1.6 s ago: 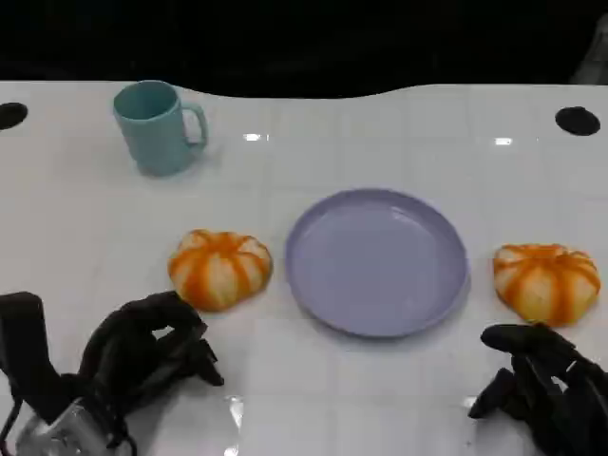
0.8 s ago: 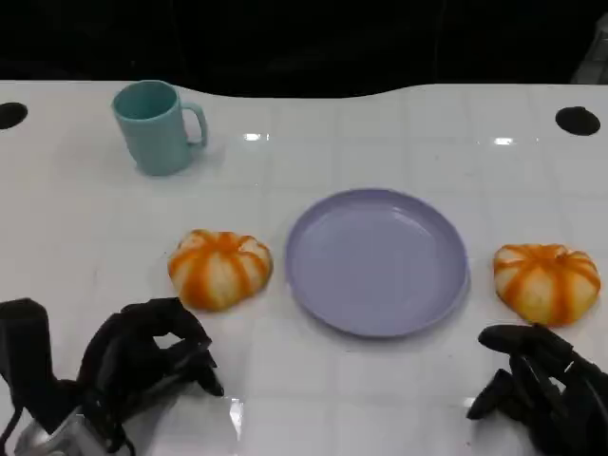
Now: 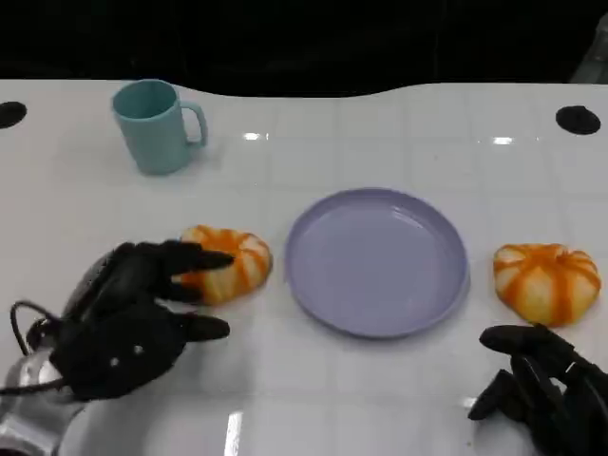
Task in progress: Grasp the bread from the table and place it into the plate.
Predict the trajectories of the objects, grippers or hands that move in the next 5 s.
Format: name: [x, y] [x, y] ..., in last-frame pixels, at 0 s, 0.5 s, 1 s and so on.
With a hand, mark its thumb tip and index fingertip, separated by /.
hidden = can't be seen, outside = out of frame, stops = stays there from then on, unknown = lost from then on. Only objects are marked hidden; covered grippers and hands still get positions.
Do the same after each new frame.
round striped bread: [221, 265] [205, 245] [197, 235] [198, 234] [199, 234] [198, 234] [199, 234] [199, 233] [196, 235] [193, 238] [223, 218]
left robot hand: [228, 330]/[233, 259] [213, 314]/[224, 212] [204, 305]/[219, 186] [202, 306]/[214, 186] [198, 297]/[209, 182] [197, 280]/[216, 179] [197, 274]/[222, 196] [197, 275]/[221, 218] [195, 272]/[215, 235] [197, 273]/[207, 244] [230, 256]/[237, 224]
right robot hand: [470, 417]/[481, 339] [471, 417]/[482, 339] [473, 417]/[484, 339] [474, 418]/[486, 340] [473, 420]/[484, 342] [472, 423]/[482, 343] [472, 426]/[482, 345] [472, 429]/[482, 348] stops

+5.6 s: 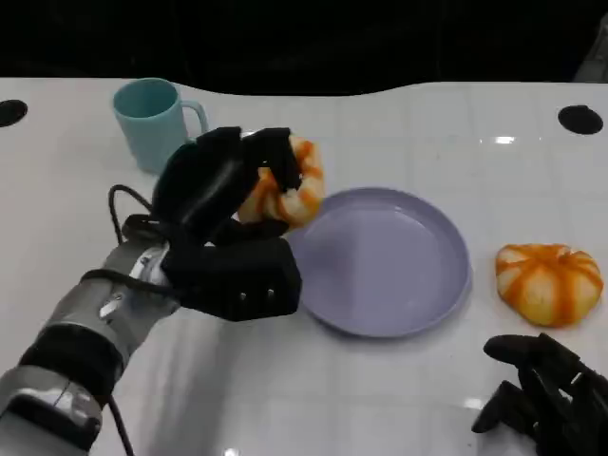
round striped bread: [275, 183] [352, 211] [376, 243] [392, 282] stops
left robot hand: [286, 227]/[293, 187] [353, 252]/[366, 213] [363, 264]/[390, 234] [363, 262]/[406, 227] [356, 264]/[393, 202] [319, 300]/[334, 236] [283, 336]/[276, 271] [258, 384]/[232, 318] [249, 426]/[217, 360] [243, 422]/[212, 358] [241, 412]/[210, 349]

